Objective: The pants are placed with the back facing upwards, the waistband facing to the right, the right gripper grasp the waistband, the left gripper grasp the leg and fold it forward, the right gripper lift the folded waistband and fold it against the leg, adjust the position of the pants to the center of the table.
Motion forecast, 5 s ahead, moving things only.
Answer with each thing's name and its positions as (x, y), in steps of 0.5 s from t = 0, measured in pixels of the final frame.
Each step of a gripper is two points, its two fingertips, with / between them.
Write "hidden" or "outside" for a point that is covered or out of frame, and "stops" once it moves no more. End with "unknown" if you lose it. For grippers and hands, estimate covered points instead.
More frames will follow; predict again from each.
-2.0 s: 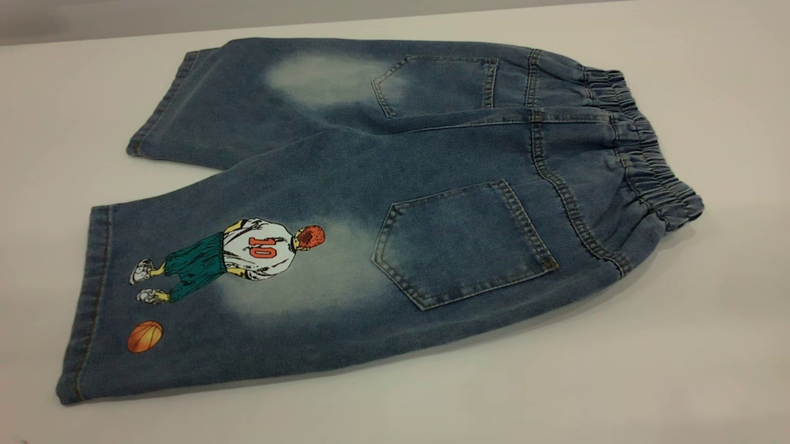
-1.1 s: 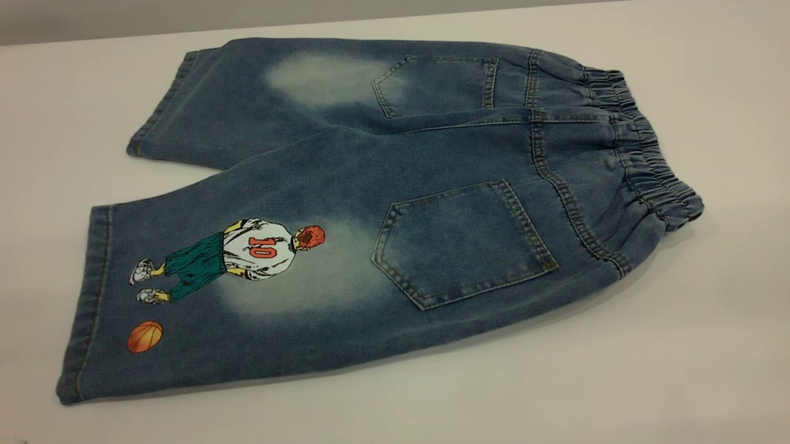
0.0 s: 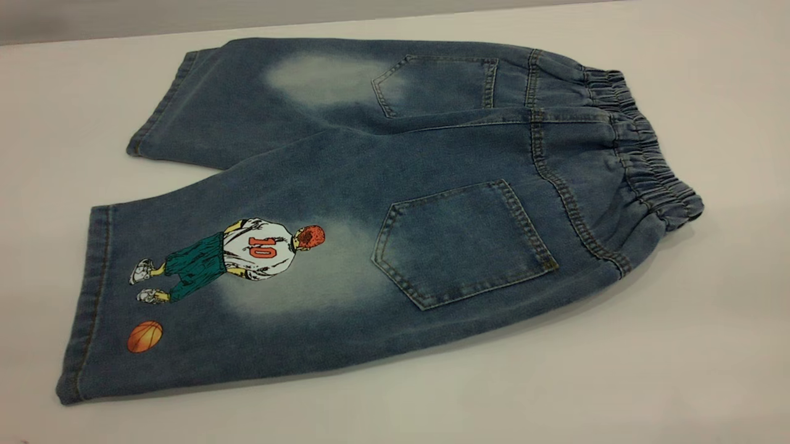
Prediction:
robot's left gripper: outside outside outside outside outside (17, 4)/(48, 1) outside outside stops
robot's right gripper: outside outside outside outside outside (756, 81)/outside (646, 211)/(679, 242) (682, 192)/(708, 229) (670, 194)/(693, 230) (654, 188)/(675, 222) (642, 177)/(659, 211)

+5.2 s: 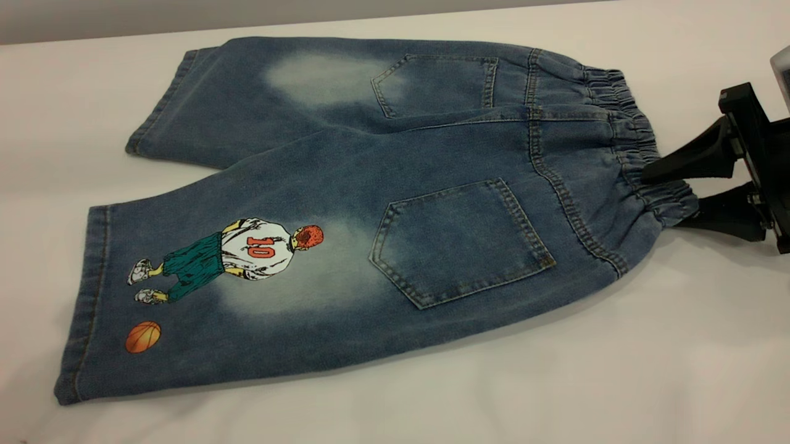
robot's left gripper: outside outside/(2, 141) (15, 324)/(34, 350) (59, 369)/(74, 406) (85, 383)/(97, 419) (85, 391)/(98, 428) (63, 370)/(75, 407) (73, 376)/(84, 413) (81, 378)/(92, 415) (84, 401)/(92, 432) (89, 388)/(90, 391)
robot's right gripper: (644, 182)/(658, 208) (642, 179)/(643, 181) (641, 176)/(642, 178) (638, 167)/(639, 169) (638, 167)/(639, 170) (638, 166)/(639, 170) (638, 166)/(639, 170) (638, 166)/(639, 170) (636, 161)/(637, 166) (634, 152)/(635, 158) (632, 141)/(632, 144)

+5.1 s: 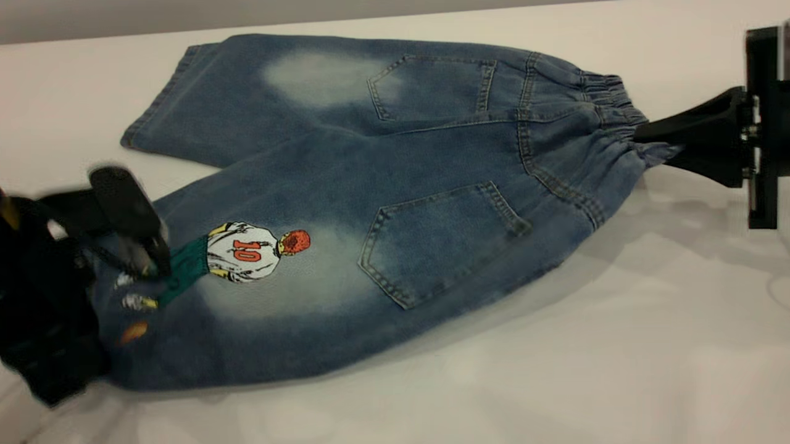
blue denim pants: (367, 203) (384, 169) (391, 150) (410, 95) (446, 97) (449, 98) (451, 103) (452, 108) (452, 114) stops
robot's left gripper: (82, 379)/(83, 382) (74, 219)/(77, 222) (10, 11)/(14, 15) outside outside outside/(218, 1) (225, 49)/(227, 51) (211, 1)/(215, 5) outside/(229, 4) outside/(232, 5) outside
robot's right gripper: (637, 138)/(637, 142) (684, 128)/(684, 131) (701, 114)/(701, 118) (708, 56)/(708, 60) (694, 85)/(694, 88) (673, 85)/(674, 88) (683, 99)/(683, 102) (683, 99)/(683, 102) (682, 99)/(683, 103) (683, 98)/(685, 106) (677, 56)/(691, 113)

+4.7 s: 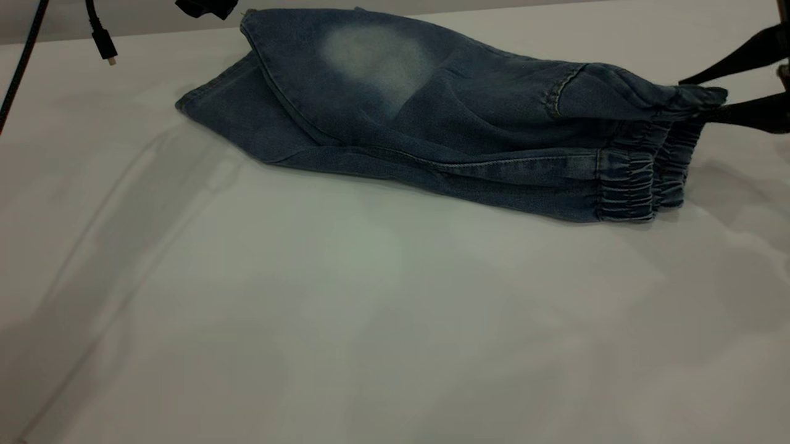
blue denim pants: (452, 117) (449, 113) (449, 113) (449, 113) (449, 113) (425, 101) (425, 101) (421, 95) (453, 97) (476, 99) (479, 101)
robot's left gripper: outside/(233, 4) outside outside outside outside outside outside outside/(297, 3) (398, 75)/(420, 98) (465, 78)/(489, 103) (351, 70)/(373, 93)
robot's right gripper: (681, 88)/(687, 114) (667, 31)/(676, 98) (662, 103)/(680, 167) (625, 147)/(643, 207) (627, 145)/(645, 203) (604, 137)/(620, 186) (615, 162)/(618, 172) (607, 114)/(608, 118) outside outside outside

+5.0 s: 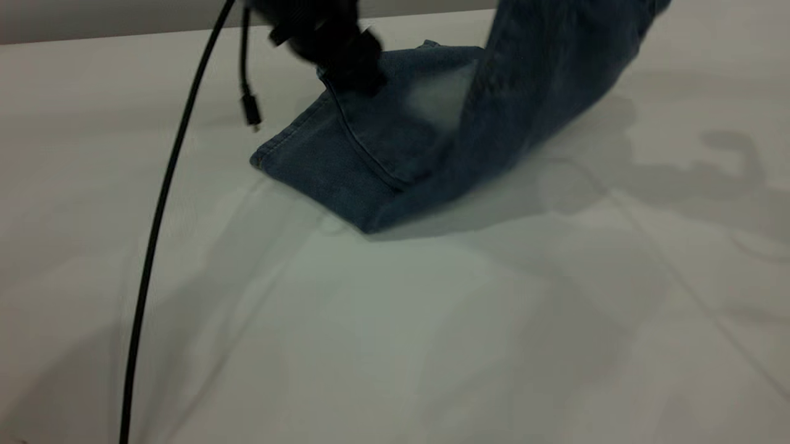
blue denim pants: (479, 101) (475, 99) (500, 122) (502, 137) (486, 150) (466, 159) (450, 166) (446, 168) (444, 169) (444, 170) (442, 175)
robot's left gripper: (351, 68)/(373, 91) (414, 114)/(434, 139) (458, 132)/(479, 159) outside/(375, 5) outside outside outside outside outside outside outside
robot's right gripper: outside outside outside outside outside (394, 37)/(398, 40) (346, 33)/(360, 44) outside (343, 37)/(396, 69) (407, 93)/(455, 123) (358, 113)/(393, 153)

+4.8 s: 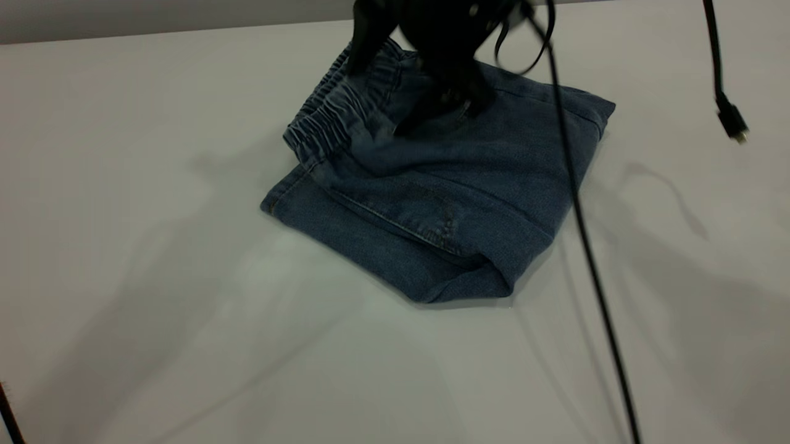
blue denim pants: (443, 173) (439, 181) (436, 189) (431, 199) (431, 199) (431, 199) (430, 202) (434, 211) (438, 219) stops
robot's right gripper: (360, 87)/(397, 127) (357, 137)/(398, 173) (353, 198)/(408, 222) (340, 245)/(403, 250) (377, 104)/(440, 104) (376, 127)/(424, 140) (377, 185)/(422, 197) (392, 211)/(441, 211) (370, 182)/(420, 179) outside outside

